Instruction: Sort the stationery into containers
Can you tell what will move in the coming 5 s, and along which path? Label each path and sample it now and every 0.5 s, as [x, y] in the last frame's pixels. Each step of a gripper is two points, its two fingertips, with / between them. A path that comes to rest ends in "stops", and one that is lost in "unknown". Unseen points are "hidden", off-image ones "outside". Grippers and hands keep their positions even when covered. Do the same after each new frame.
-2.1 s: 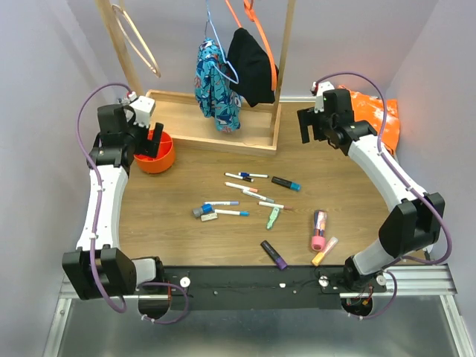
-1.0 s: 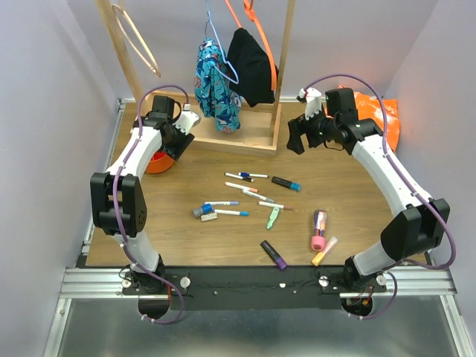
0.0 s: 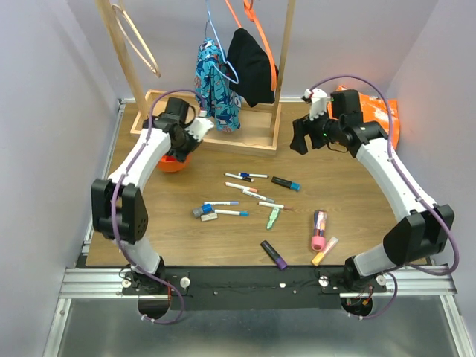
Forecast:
orange round divided organizer: [172, 152] [252, 153] [299, 165] [307, 170] [311, 167] [310, 165] stops
robot's left gripper: [185, 160]/[185, 160] [256, 170]/[256, 170] [301, 185]/[301, 185] [308, 183]/[308, 183] [309, 183]/[309, 183] [311, 167]/[310, 181] [297, 138]/[302, 166] [228, 180]/[241, 201] [203, 167]/[221, 185] [194, 167]/[214, 183] [186, 163]/[207, 178]
robot's right gripper: [291, 146]/[308, 136] [330, 155]/[352, 154] [351, 162]/[374, 166] [348, 168]/[371, 171] [348, 171]/[370, 174] [348, 171]/[371, 174] [334, 182]/[352, 173] [342, 229]/[341, 204] [332, 239]/[319, 219] [325, 237]/[311, 224] [324, 240]/[310, 229]

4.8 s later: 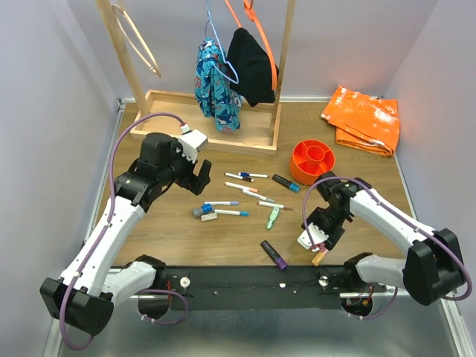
clear pen tube with pink cap: [319, 230] [315, 231] [303, 208] [294, 157] [305, 130] [315, 138] [320, 138] [319, 141] [320, 144] [320, 147] [319, 159]
robot's left gripper: [189, 164]/[209, 179] [179, 162]/[201, 174] [182, 163]/[203, 174] [192, 159]/[210, 171] [199, 156]/[217, 167] [211, 155]/[227, 167] [215, 154]/[231, 166] [218, 156]/[234, 169] [220, 157]/[236, 170] stops
robot's right gripper: [325, 239]/[311, 228] [317, 239]/[306, 231] [304, 236]/[294, 228] [272, 137]/[279, 125] [296, 123]/[307, 120] [309, 129]/[321, 128] [315, 130]/[327, 129] [311, 132]/[322, 132] [315, 136]/[326, 136] [314, 140]/[325, 140] [309, 141]/[328, 140]

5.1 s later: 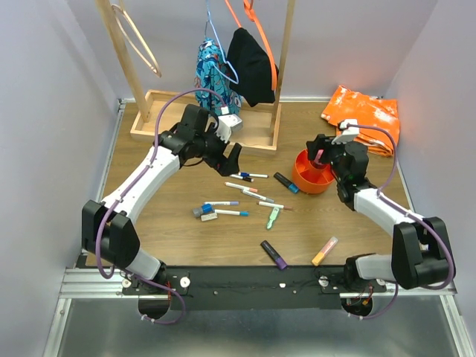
black highlighter with purple cap: [274, 254] [274, 254] [274, 254] [274, 254] [274, 254] [274, 254] hidden hidden hidden [309, 143] [309, 146]
blue patterned garment: [216, 86] [216, 86] [216, 86] [216, 86] [216, 86] [216, 86] [216, 86] [216, 86] [216, 86] [214, 80] [211, 76]
robot's left gripper: [224, 156]/[239, 171] [233, 166]/[244, 185] [201, 189]/[211, 206] [200, 190]/[210, 208] [252, 215]/[246, 234] [286, 238]/[274, 254] [279, 250]/[270, 262] [284, 256]/[278, 264] [302, 226]/[300, 230] [313, 130]/[315, 135] [317, 141]/[319, 145]
robot's right gripper: [309, 141]/[328, 141] [314, 138]/[335, 132] [305, 179]/[316, 166] [281, 215]/[284, 199] [319, 139]/[338, 136] [343, 129]/[367, 130] [344, 129]/[369, 131] [342, 134]/[366, 136] [343, 132]/[367, 135] [338, 125]/[360, 129] [342, 125]/[364, 129]

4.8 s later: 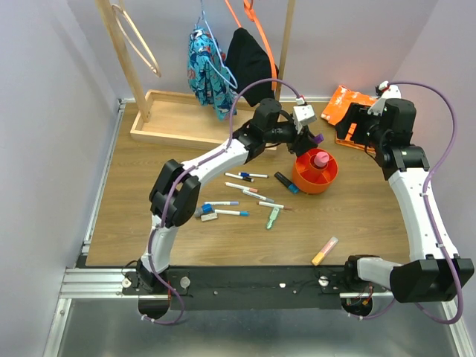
black highlighter with purple cap: [309, 145] [309, 148] [308, 152] [302, 167] stops
blue patterned garment: [210, 74] [212, 79] [214, 84] stops
robot's left gripper: [315, 140]/[317, 144] [318, 144]/[319, 148] [315, 145]/[318, 150] [309, 145]/[314, 155] [309, 126]/[315, 149] [243, 160]/[251, 181] [222, 153]/[234, 169] [218, 152]/[231, 167] [218, 151]/[231, 166] [216, 152]/[229, 167] [213, 155]/[227, 169]
robot's right gripper: [338, 125]/[360, 128] [341, 129]/[363, 132] [338, 135]/[360, 139] [335, 138]/[358, 139] [332, 188]/[342, 169] [327, 233]/[315, 214] [332, 254]/[318, 237] [326, 256]/[313, 243] [324, 249]/[310, 238] [322, 255]/[308, 245] [321, 259]/[307, 249]

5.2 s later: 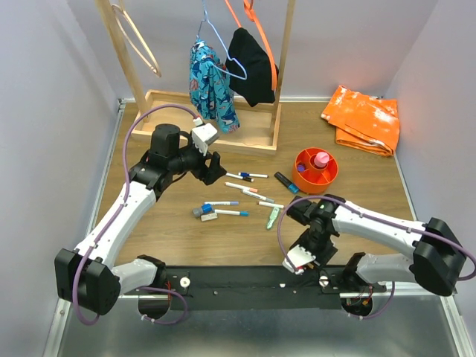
orange and pink highlighter: hidden [321, 253] [318, 250] [314, 248] [314, 248] [309, 239] [290, 206] [283, 169] [291, 145] [296, 154] [300, 167]
robot's left gripper: [213, 156]/[226, 171] [213, 156]/[226, 170] [212, 157]/[226, 171] [213, 157]/[226, 171] [213, 157]/[226, 171] [212, 157]/[226, 170] [215, 160]/[228, 174] [221, 162]/[232, 177] [224, 161]/[234, 175] [225, 158]/[236, 172] [236, 164]/[243, 181]
robot's right gripper: [322, 261]/[308, 251] [315, 265]/[303, 253] [312, 259]/[304, 246] [302, 253]/[297, 239] [305, 257]/[299, 243] [306, 254]/[302, 244] [286, 225]/[286, 223] [277, 159]/[278, 158] [286, 137]/[288, 136] [291, 146]/[292, 144] [292, 148]/[302, 140]

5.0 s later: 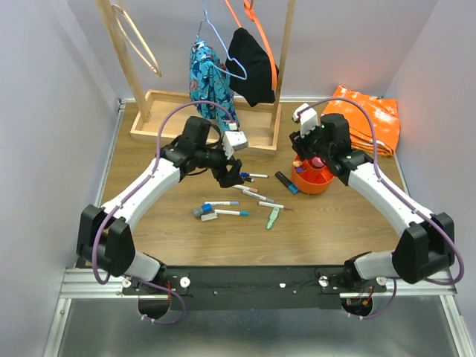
black highlighter with blue cap: [286, 183] [286, 183] [286, 183] [286, 183] [285, 184] [284, 187] [284, 188] hidden [287, 202] [285, 208] [292, 195]
mint green highlighter: [273, 218] [273, 218] [273, 218] [273, 218] [273, 218] [273, 218] [273, 218] [273, 218] [273, 220] [272, 226] [272, 228]
white marker with brown cap: [275, 206] [275, 206] [275, 206] [275, 206] [275, 206] [275, 206] [275, 206] [275, 206] [273, 208] [268, 213] [266, 215]
robot's left gripper: [238, 165]/[245, 182] [271, 165]/[270, 181] [290, 172]/[285, 186] [289, 173]/[287, 187] [286, 176]/[287, 189] [279, 183]/[280, 198] [285, 181]/[288, 196] [290, 191]/[291, 202] [292, 198]/[292, 207] [294, 205]/[294, 210] [304, 184]/[303, 190]
robot's right gripper: [293, 146]/[303, 138] [316, 141]/[329, 135] [327, 153]/[341, 148] [327, 156]/[341, 151] [327, 159]/[341, 155] [326, 161]/[340, 156] [327, 161]/[341, 157] [326, 165]/[340, 161] [327, 166]/[341, 162] [328, 166]/[340, 162] [332, 158]/[346, 154]

